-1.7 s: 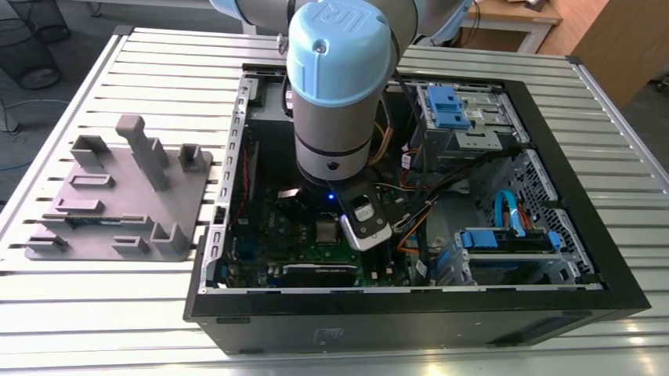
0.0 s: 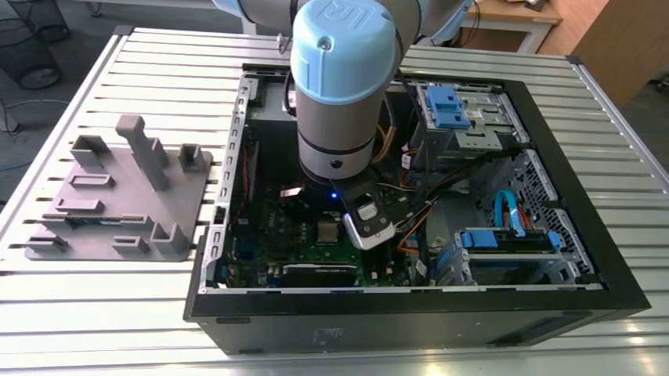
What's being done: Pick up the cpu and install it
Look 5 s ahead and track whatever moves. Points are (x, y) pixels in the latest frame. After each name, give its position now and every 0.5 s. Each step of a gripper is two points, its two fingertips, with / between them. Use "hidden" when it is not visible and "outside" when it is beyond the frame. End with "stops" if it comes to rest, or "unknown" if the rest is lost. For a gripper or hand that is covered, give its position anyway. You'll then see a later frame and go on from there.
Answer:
gripper: (347, 235)/(322, 235) (347, 234)/(322, 234) (347, 234)/(322, 234) (341, 234)/(328, 234) (336, 234)/(334, 234) stops

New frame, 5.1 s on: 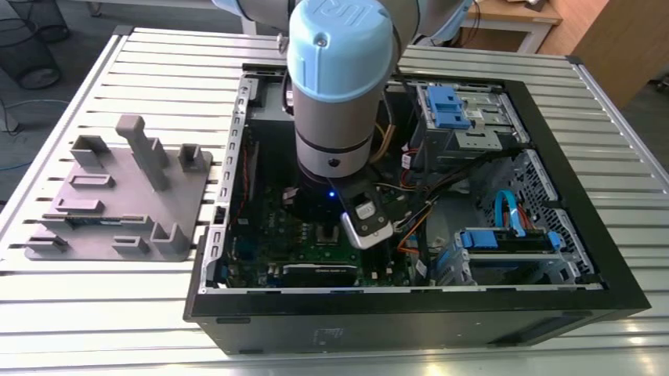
gripper: (333, 235)/(333, 235) (334, 232)/(333, 232) (334, 229)/(333, 229) (334, 228)/(334, 228) (335, 224)/(334, 224) (335, 222)/(334, 222) (335, 221)/(335, 221) (338, 220)/(337, 220) (340, 220)/(339, 220) stops

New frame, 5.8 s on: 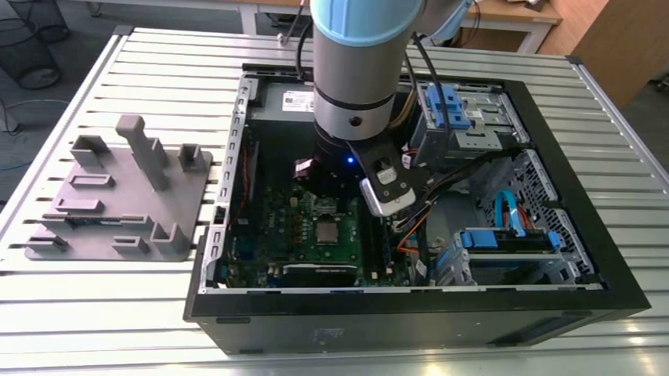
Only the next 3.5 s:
gripper: (345, 213)/(345, 213) (349, 209)/(348, 209) (355, 205)/(355, 205) stops

